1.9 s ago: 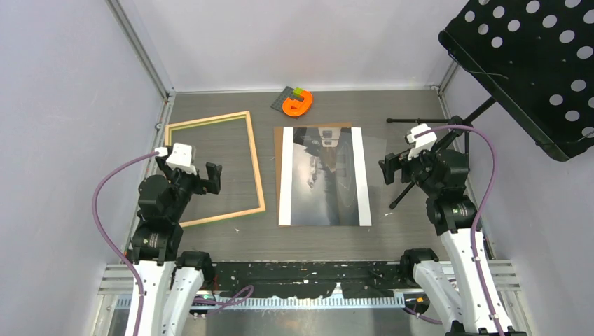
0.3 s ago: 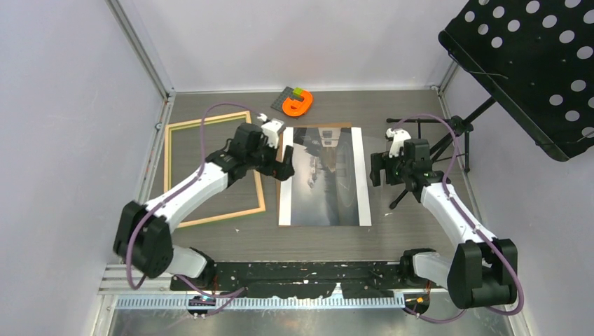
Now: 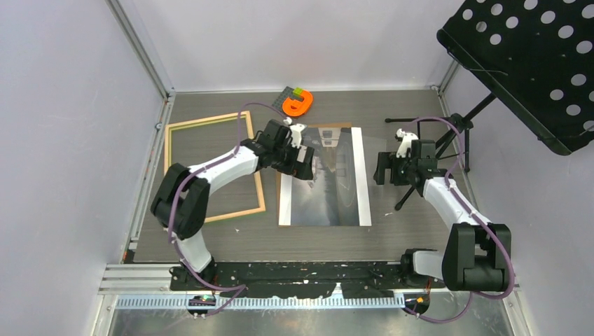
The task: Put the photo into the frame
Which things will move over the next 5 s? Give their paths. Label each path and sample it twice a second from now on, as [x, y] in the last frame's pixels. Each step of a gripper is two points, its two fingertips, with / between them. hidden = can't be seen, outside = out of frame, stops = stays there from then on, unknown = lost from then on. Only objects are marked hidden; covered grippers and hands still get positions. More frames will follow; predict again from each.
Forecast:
clear glazing sheet: [342, 179] [342, 179] [342, 179] [343, 179] [344, 179] [344, 179] [344, 179] [344, 178] [346, 172] [350, 171] [348, 168]
robot's left gripper: [291, 169]/[312, 177] [296, 175]/[316, 181] [292, 178]/[314, 184] [294, 180]/[316, 185] [296, 180]/[317, 185] [298, 180]/[319, 185] [299, 180]/[320, 185] [300, 181]/[321, 185] stops
robot's right gripper: [376, 177]/[399, 177] [373, 181]/[395, 182] [371, 182]/[393, 185] [368, 181]/[390, 184] [367, 180]/[388, 183] [366, 180]/[387, 183] [366, 180]/[386, 183] [366, 178]/[385, 182] [365, 164]/[379, 163] [360, 172]/[370, 172] [364, 171]/[369, 172]

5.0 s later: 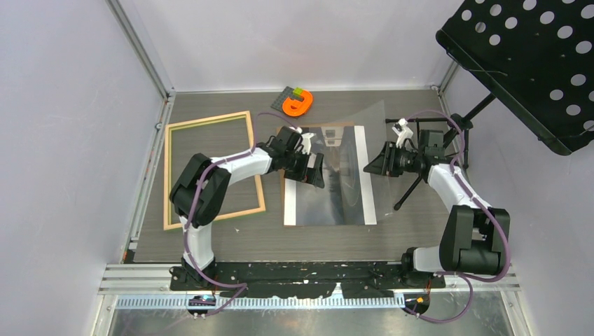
clear glazing sheet: [348, 168] [343, 154] [337, 151] [335, 161] [336, 172] [338, 173] [339, 171] [340, 171] [339, 170] [338, 168] [337, 158]
robot's left gripper: [304, 180]/[323, 185] [271, 141]/[291, 144] [237, 145]/[258, 145] [249, 154]/[269, 152] [287, 177]/[307, 176] [292, 175]/[311, 173] [292, 174]/[312, 173] [292, 174]/[312, 173] [293, 174]/[312, 173] [293, 174]/[312, 174] [274, 155]/[295, 157]
robot's right gripper: [364, 170]/[369, 170] [364, 150]/[367, 150] [354, 139]/[357, 139] [351, 163]/[354, 165] [354, 174]/[359, 176] [356, 175]/[364, 178] [358, 171]/[367, 174] [361, 170]/[369, 173] [358, 170]/[363, 172] [359, 171]/[360, 172] [359, 157]/[360, 157]

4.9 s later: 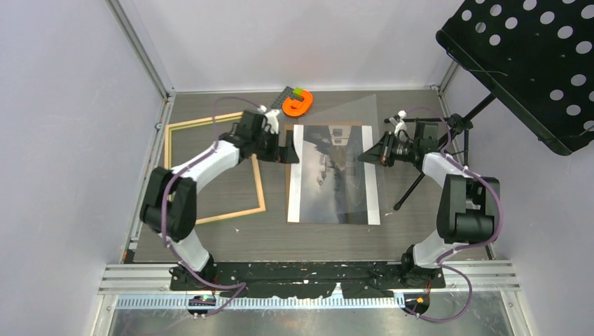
wooden picture frame: [211, 169] [211, 169] [211, 169] [211, 169] [211, 169] [212, 169] [213, 169] [220, 171] [238, 173] [249, 174] [250, 175]
clear glazing sheet: [338, 160] [331, 142] [320, 143] [315, 147] [310, 151] [305, 155] [305, 154] [294, 150] [270, 153] [253, 155] [247, 162]
robot's left gripper: [277, 157]/[297, 160] [205, 146]/[230, 143] [162, 179]/[189, 173] [157, 184]/[178, 179] [164, 185]/[177, 182] [166, 186]/[173, 184] [169, 186]/[171, 186] [175, 187]/[176, 187] [190, 190]/[191, 190] [203, 188]/[204, 188] [201, 191]/[207, 189]
robot's right gripper: [359, 158]/[359, 158] [354, 142]/[354, 142] [332, 142]/[332, 142] [326, 149]/[326, 149] [323, 153]/[323, 154] [324, 155]/[324, 155] [324, 155]/[324, 155] [317, 150]/[317, 150] [302, 149]/[302, 149] [289, 147]/[289, 147] [278, 156]/[278, 156]

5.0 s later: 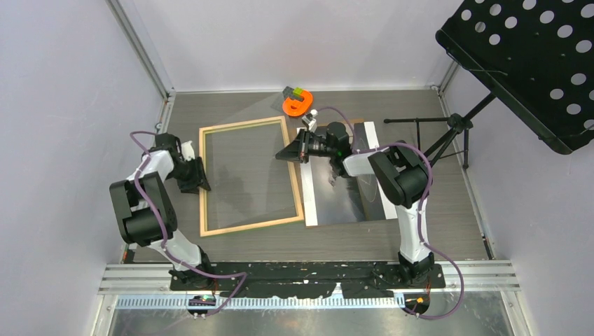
robot's left gripper: [200, 192]/[209, 189] [187, 190]/[205, 183] stops
robot's right gripper: [277, 156]/[277, 156] [271, 153]/[271, 153] [265, 158]/[265, 158] [264, 160]/[264, 161] [263, 160]/[263, 160] [265, 163]/[265, 163] [265, 164]/[265, 164] [265, 163]/[265, 163] [264, 166]/[265, 166] stops

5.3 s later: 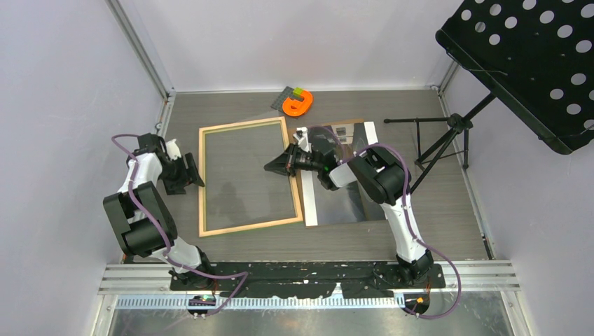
robot's left gripper: [186, 192]/[203, 184] [187, 193]/[203, 185] [188, 195]/[204, 187] [192, 196]/[207, 188] [194, 196]/[209, 188] [195, 196]/[210, 188] [199, 189]/[217, 182] [230, 166]/[248, 167] [244, 173]/[261, 175] [248, 172]/[265, 173] [249, 173]/[266, 174]

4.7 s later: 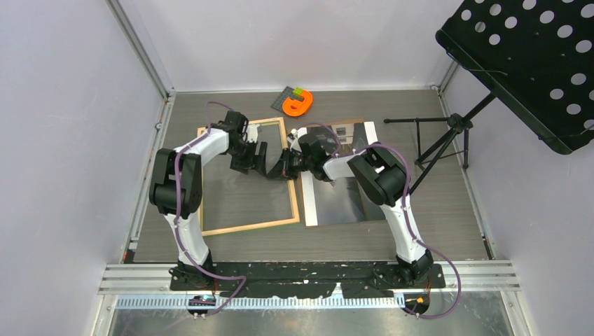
robot's left gripper: [249, 173]/[266, 174] [248, 173]/[265, 173] [247, 174]/[264, 174] [246, 174]/[263, 174] [246, 174]/[264, 174] [246, 174]/[264, 174] [246, 174]/[264, 174] [246, 174]/[264, 174] [241, 165]/[264, 167] [226, 159]/[251, 165] [216, 160]/[241, 165]
robot's right gripper: [268, 178]/[268, 178] [266, 175]/[270, 177] [264, 174]/[272, 177] [263, 174]/[273, 177] [264, 173]/[275, 176] [271, 168]/[283, 171] [282, 158]/[294, 161] [290, 153]/[305, 153] [293, 161]/[310, 156] [283, 174]/[298, 165] [282, 192]/[296, 183]

